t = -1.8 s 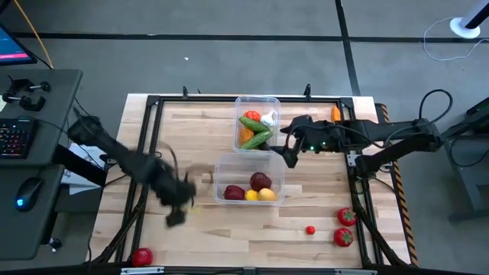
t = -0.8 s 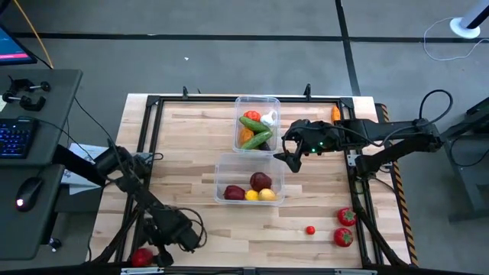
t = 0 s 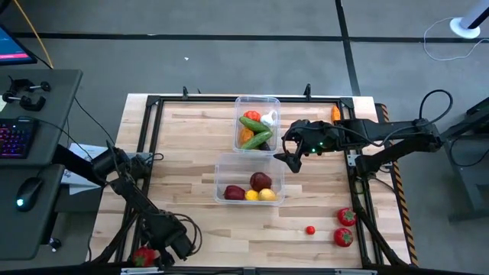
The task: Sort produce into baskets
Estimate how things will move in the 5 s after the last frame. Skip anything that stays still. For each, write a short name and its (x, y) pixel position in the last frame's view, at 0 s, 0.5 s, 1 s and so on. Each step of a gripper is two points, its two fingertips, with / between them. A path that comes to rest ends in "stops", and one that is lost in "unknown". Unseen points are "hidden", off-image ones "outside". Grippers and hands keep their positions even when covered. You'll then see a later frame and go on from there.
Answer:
large red tomato: (144, 257) (143, 257) (142, 257) (159, 245) (200, 196) (237, 152) (244, 136) (252, 120) (256, 109) stops
robot's left gripper: (142, 246)/(149, 264) (136, 247)/(143, 265) (138, 245)/(144, 262) (153, 240)/(156, 252) (203, 192)/(206, 202) (235, 149)/(238, 159) (245, 109)/(249, 119) (253, 106)/(255, 116) (254, 106)/(258, 115) stops
robot's right gripper: (275, 155)/(282, 139) (275, 155)/(282, 139) (275, 155)/(282, 140) (275, 156)/(282, 140) (277, 157)/(285, 141) (277, 156)/(285, 140) (277, 137)/(290, 124) (270, 127)/(283, 120) (269, 139)/(280, 128) stops

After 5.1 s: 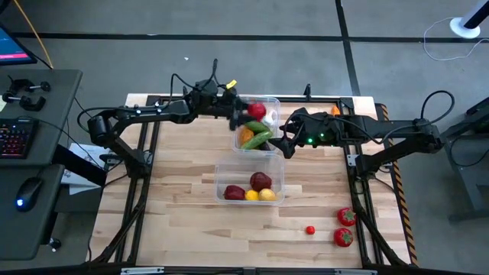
large red tomato: (257, 111) (247, 150) (241, 176) (235, 176) stops
large red tomato: (347, 216) (347, 216) (347, 216) (347, 216) (347, 216) (347, 216) (349, 215) (348, 215) (345, 204) hidden (273, 162)
robot's left gripper: (256, 109)/(258, 118) (238, 174)/(232, 184) (242, 169)/(237, 184) (242, 140)/(241, 157) (237, 109)/(242, 124) (237, 108)/(242, 124) (237, 108)/(242, 124) (237, 108)/(242, 124) (237, 107)/(242, 123) (235, 96)/(243, 111) (235, 97)/(243, 111)
robot's right gripper: (269, 140)/(280, 129) (272, 145)/(282, 131) (274, 146)/(283, 133) (277, 145)/(287, 132) (325, 201)/(338, 189) (341, 217)/(356, 206) (341, 221)/(353, 207) (343, 223)/(354, 209) (345, 224)/(354, 211) (318, 176)/(329, 167) (270, 168)/(276, 159)

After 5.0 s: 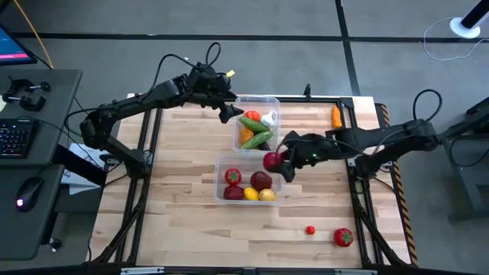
large red tomato: (273, 162) (267, 164) (256, 182) (248, 184) (245, 180) stops
large red tomato: (343, 237) (343, 237) (343, 237) (343, 237) (343, 237) (344, 237) (343, 237) (327, 220) (282, 172) (273, 179) (263, 186)
robot's right gripper: (270, 168)/(276, 159) (265, 171)/(270, 161) (265, 167)/(271, 155) (313, 198)/(325, 186) (336, 236)/(351, 226) (335, 242)/(350, 231) (337, 247)/(350, 235) (327, 227)/(334, 214) (272, 176)/(278, 165) (261, 162)/(268, 150) (265, 171)/(271, 156)

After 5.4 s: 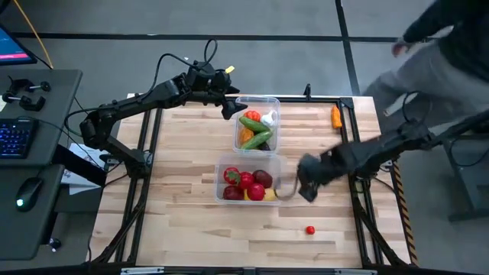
small red tomato: (310, 230) hidden hidden hidden hidden hidden (296, 163) (274, 162) (266, 176) (272, 186) (272, 186)
robot's left gripper: (239, 92)/(247, 106) (240, 91)/(248, 104) (241, 90)/(248, 104) (241, 89)/(249, 103) (241, 89)/(249, 103) (241, 89)/(249, 103) (241, 90)/(249, 103) (239, 96)/(247, 108) (236, 83)/(241, 100) (237, 88)/(237, 103) (217, 72)/(218, 83)
robot's right gripper: (304, 191)/(315, 176) (307, 237)/(323, 229) (306, 239)/(322, 228) (306, 234)/(319, 226) (309, 235)/(317, 229) (315, 226)/(319, 222) (304, 169)/(309, 166) (267, 162)/(270, 158) (263, 169)/(268, 162) (279, 136)/(293, 123) (321, 127)/(339, 129)

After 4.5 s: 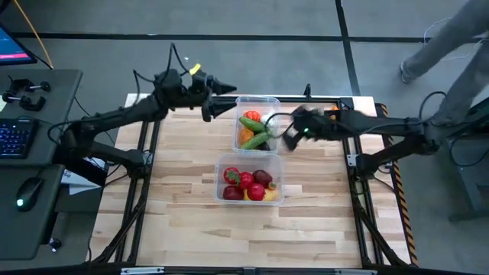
long orange pepper: (336, 118) hidden (336, 118) (336, 118) (336, 118) (336, 118) (336, 118) (335, 117) hidden hidden (303, 97)
robot's left gripper: (237, 88)/(237, 103) (217, 72)/(218, 83) (207, 67)/(207, 78) (206, 67)/(206, 77) (203, 64)/(204, 73) (201, 63)/(203, 72) (202, 67)/(204, 75) stops
robot's right gripper: (279, 136)/(293, 123) (321, 127)/(339, 129) (327, 118)/(345, 121) (327, 122)/(344, 126) (323, 122)/(340, 126) (323, 120)/(340, 125) (323, 124)/(340, 128) (322, 124)/(337, 127) (327, 124)/(337, 128) (325, 131)/(328, 132) (296, 106)/(299, 106)

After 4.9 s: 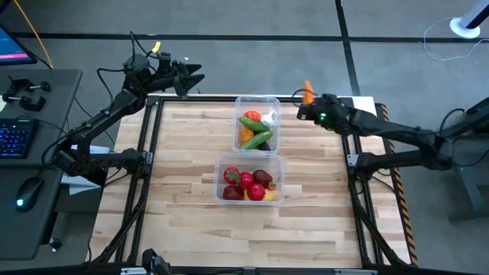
long orange pepper: (308, 94) (283, 110) (258, 126) (257, 131) stops
robot's left gripper: (202, 67)/(205, 75) (223, 94)/(220, 104) (232, 121)/(231, 135) (217, 125)/(216, 139) (195, 135)/(195, 135) (188, 136)/(188, 136) stops
robot's right gripper: (306, 111)/(309, 111) (265, 121)/(269, 120) (256, 122)/(263, 116) (290, 123)/(294, 115) (311, 129)/(311, 129) (318, 145)/(318, 145) (308, 155)/(308, 155) (306, 153)/(306, 153) (305, 158)/(305, 158) (303, 162)/(303, 162) (307, 159)/(307, 159)

